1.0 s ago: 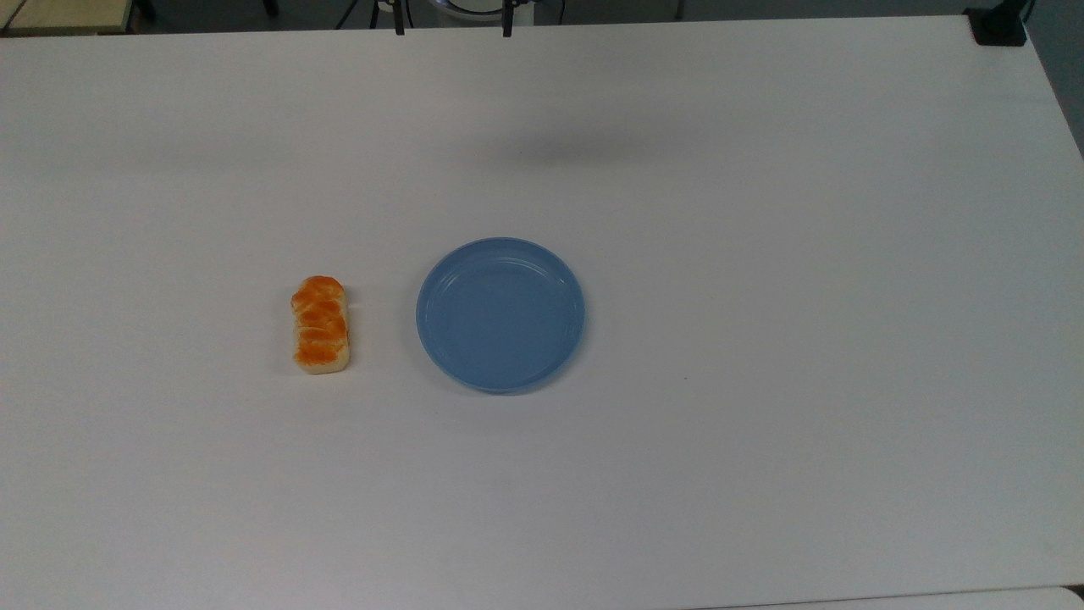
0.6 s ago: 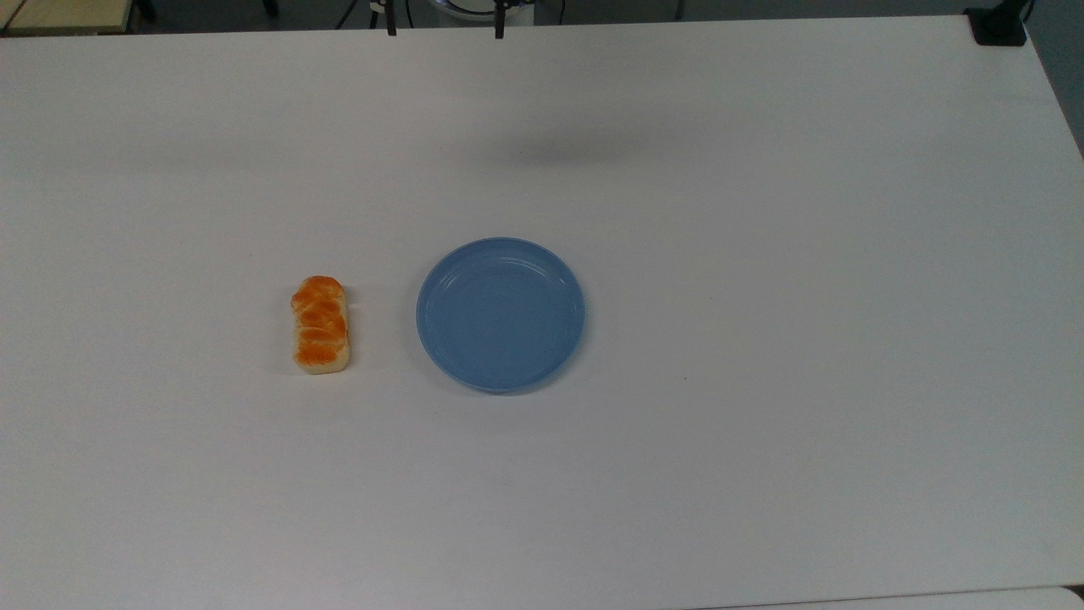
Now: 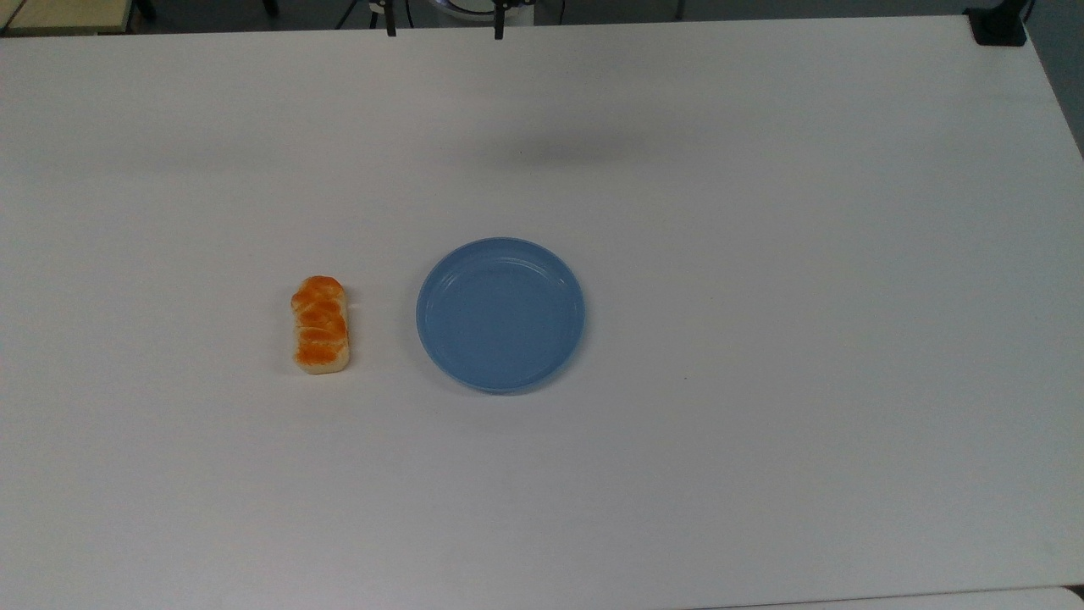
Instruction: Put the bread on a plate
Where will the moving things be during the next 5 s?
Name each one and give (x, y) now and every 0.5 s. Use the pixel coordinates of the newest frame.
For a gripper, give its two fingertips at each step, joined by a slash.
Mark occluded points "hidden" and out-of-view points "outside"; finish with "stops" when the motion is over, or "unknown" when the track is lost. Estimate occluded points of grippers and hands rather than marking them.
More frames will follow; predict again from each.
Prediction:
golden bread loaf: (320, 325) (320, 325) (320, 325) (320, 325) (320, 325) (316, 325) (350, 320) (461, 312) (509, 314) stops
gripper: (395, 30)/(490, 33) (357, 73)/(452, 74) (305, 188)/(393, 186) (294, 264)/(375, 264) (263, 296)/(340, 298) (287, 337)/(341, 342) (320, 323)/(354, 325) (459, 323)/(496, 325) (487, 325)/(531, 326) (457, 266)/(537, 270) (420, 52)/(516, 59)

